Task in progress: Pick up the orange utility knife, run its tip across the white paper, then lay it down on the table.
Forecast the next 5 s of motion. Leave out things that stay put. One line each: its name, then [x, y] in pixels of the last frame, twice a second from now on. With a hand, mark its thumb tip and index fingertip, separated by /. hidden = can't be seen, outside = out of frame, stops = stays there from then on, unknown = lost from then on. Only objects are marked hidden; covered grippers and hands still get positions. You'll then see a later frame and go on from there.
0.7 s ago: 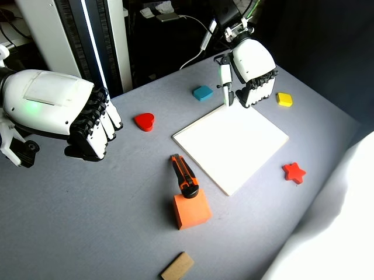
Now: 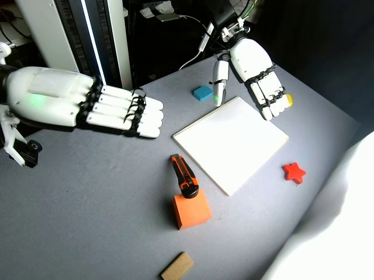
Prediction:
orange foam cube: [192, 209] [192, 209] [192, 209] [192, 209] [192, 209] [192, 209] [187, 213] [170, 227] [172, 233] stops
left robot hand: [103, 105]/[162, 106] [137, 126]/[183, 127] [166, 146]/[203, 146] [175, 158]/[213, 160] [181, 166]/[217, 169] [182, 169]/[219, 173] [182, 170]/[212, 173] [185, 168]/[191, 165] [195, 157]/[203, 153] [207, 146]/[217, 143] [220, 141]/[228, 143]
right robot hand: [217, 106]/[268, 120] [213, 108]/[261, 123] [209, 110]/[256, 127] [208, 112]/[254, 128] [208, 112]/[254, 129] [209, 114]/[255, 131] [209, 114]/[255, 131] [210, 114]/[257, 131] [213, 115]/[261, 131] [221, 117]/[270, 132] [244, 119]/[291, 130]

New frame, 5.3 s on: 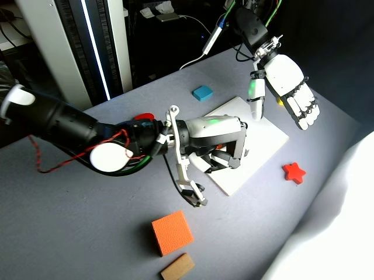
orange and black utility knife: [220, 148] [224, 147] [228, 145] [214, 146] [202, 146] [200, 141] [193, 142] [170, 170] [167, 178] [170, 178] [171, 178]
left robot hand: [228, 138]/[235, 144] [231, 137]/[237, 143] [233, 136]/[239, 142] [219, 136]/[226, 142] [206, 135]/[213, 141] [205, 128]/[213, 135] [199, 128]/[207, 135] [172, 155]/[179, 157] [162, 159]/[179, 167] [147, 153]/[181, 164] [127, 134]/[153, 154]
right robot hand: [257, 121]/[304, 129] [258, 121]/[305, 129] [258, 121]/[305, 129] [258, 121]/[306, 129] [258, 121]/[305, 129] [257, 120]/[304, 129] [250, 120]/[296, 131] [219, 122]/[264, 141] [203, 121]/[247, 143] [204, 121]/[250, 143] [200, 119]/[231, 136]

